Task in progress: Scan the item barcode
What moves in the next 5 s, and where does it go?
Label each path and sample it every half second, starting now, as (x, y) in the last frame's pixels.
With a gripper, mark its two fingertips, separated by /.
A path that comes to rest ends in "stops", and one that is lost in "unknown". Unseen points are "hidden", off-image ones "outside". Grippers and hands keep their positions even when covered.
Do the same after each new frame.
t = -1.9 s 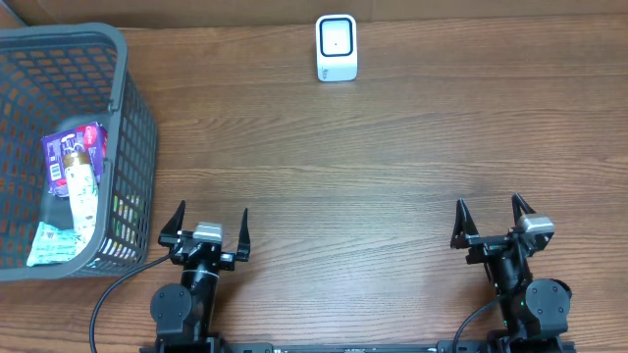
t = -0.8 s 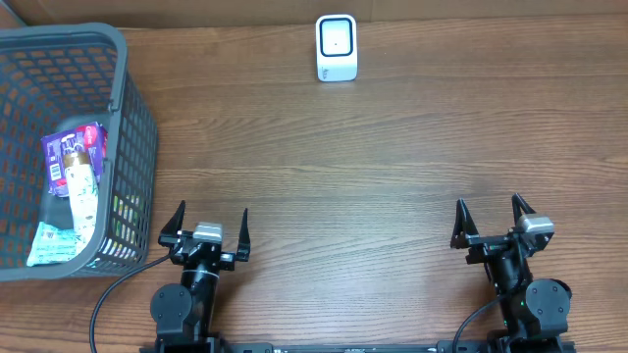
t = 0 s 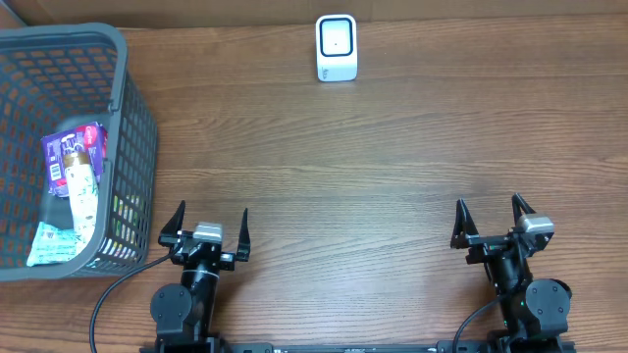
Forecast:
robot's left gripper: (186, 204)/(240, 211) (189, 206)/(241, 209) (193, 203)/(246, 210) (175, 184)/(234, 191) (156, 155)/(219, 152) (160, 119)/(221, 113) (94, 139)/(160, 112) (17, 160)/(74, 120) (7, 160)/(70, 117) (1, 195)/(48, 153) (34, 204)/(70, 171)
robot's right gripper: (460, 201)/(511, 196) (452, 204)/(502, 195) (449, 207)/(499, 197) (473, 182)/(531, 168) (460, 133)/(517, 118) (447, 121)/(498, 113) (443, 125)/(493, 116) (442, 128)/(492, 120) (442, 132)/(492, 125) (442, 133)/(491, 127) (435, 134)/(483, 131)

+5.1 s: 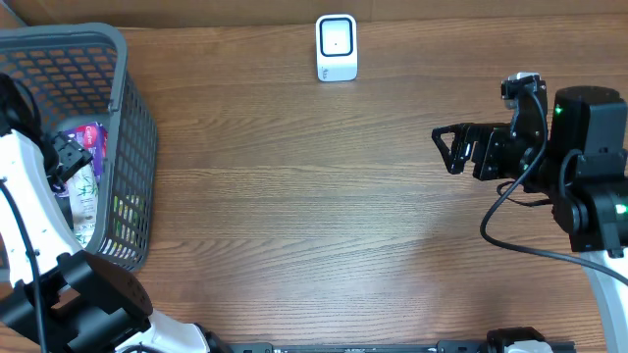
white tube with gold cap: (82, 201) (82, 201) (82, 201) (74, 193) (59, 180) (45, 167) (139, 153) (260, 137) (306, 168) (333, 180) (365, 189)
green and yellow pouch: (125, 221) (125, 221) (125, 221) (128, 219) (132, 217) (137, 215) stops
robot's left gripper: (44, 197)/(79, 166) (80, 209)/(109, 185) (65, 221)/(101, 190) (72, 218)/(99, 196) (87, 211)/(88, 210) (48, 166)/(48, 165) (83, 73)/(83, 73) (272, 106)/(272, 106) (312, 164)/(312, 164) (337, 173)/(338, 173) (357, 182)/(377, 180)

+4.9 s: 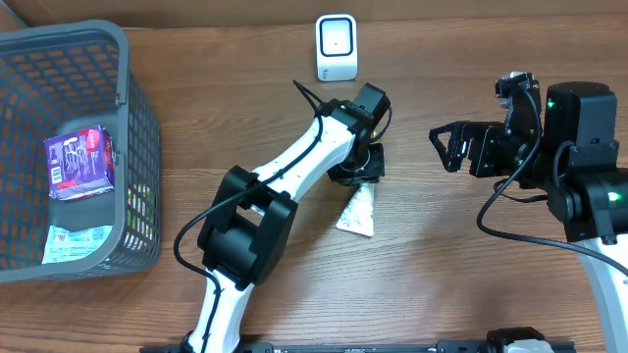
robot's left gripper: (360, 182)/(373, 180) (324, 138)/(348, 134) (188, 73)/(222, 61) (4, 171)/(37, 132) (20, 198)/(47, 164) (32, 163)/(56, 143) (34, 134)/(70, 115) (65, 143)/(98, 130) (75, 164)/(122, 147) (72, 151)/(116, 137) (79, 161)/(113, 151)
robot's right gripper: (431, 134)/(478, 133) (431, 135)/(478, 134) (431, 138)/(478, 137) (431, 141)/(478, 140) (431, 143)/(478, 143) (431, 146)/(478, 146) (431, 146)/(478, 146) (431, 148)/(477, 149) (427, 150)/(472, 152) stops

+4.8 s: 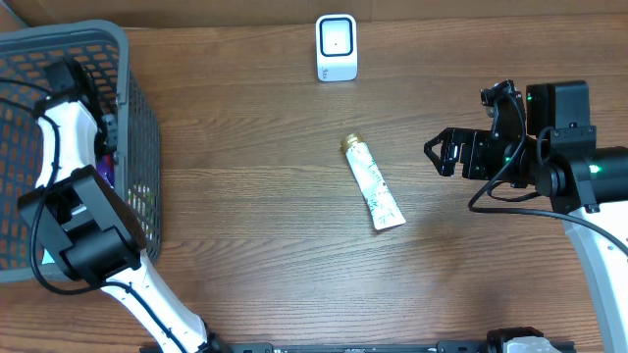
purple packet: (80, 163) (80, 163) (74, 145) (56, 91) (152, 97) (264, 134) (325, 180) (337, 195) stops
robot's left gripper: (76, 158)/(118, 146) (90, 157)/(92, 156) (85, 145)/(85, 145) (42, 79)/(42, 79) (162, 87)/(162, 87) (282, 121)/(282, 121) (322, 179)/(352, 173) (293, 112)/(343, 102) (130, 105)/(191, 82) (12, 179)/(62, 132) (63, 207)/(106, 171)

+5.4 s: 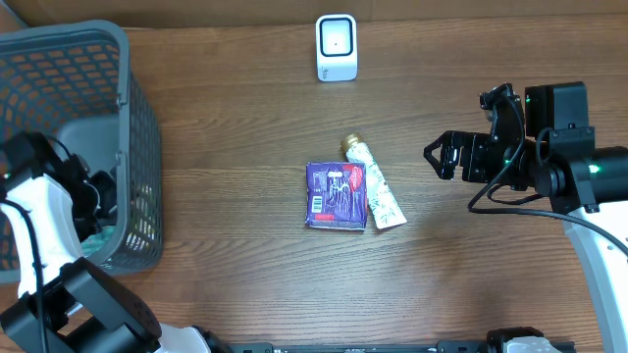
green and yellow pouch: (138, 215) (143, 216) (144, 216) (144, 216) (135, 209) (91, 176) (94, 162) (169, 176) (243, 190) (278, 195) (279, 194)
robot's left gripper: (99, 227)/(138, 196) (114, 227)/(151, 199) (127, 219)/(152, 200) (138, 215)/(152, 205) (141, 212)/(146, 207) (89, 174)/(93, 170) (74, 121)/(77, 119) (220, 121)/(222, 121) (281, 172)/(281, 172) (266, 186)/(283, 184) (225, 119)/(279, 113)

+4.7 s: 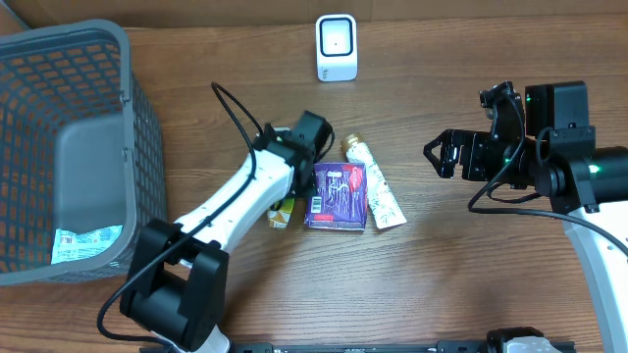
teal flat packet: (86, 244) (86, 244) (86, 244) (86, 244) (86, 244) hidden hidden (92, 223) (84, 151) (172, 92) (295, 120)
grey plastic basket: (78, 152) (78, 152) (78, 152) (78, 152) (78, 152) (78, 159) (78, 165) stops
robot's left gripper: (248, 186)/(293, 182) (162, 92)/(226, 76) (44, 171)/(100, 131) (52, 231)/(91, 187) (76, 260)/(106, 217) (89, 274)/(115, 231) (92, 268)/(106, 244) (92, 230)/(98, 221) (68, 156)/(73, 150) (137, 80)/(141, 78) (301, 127)/(301, 127)

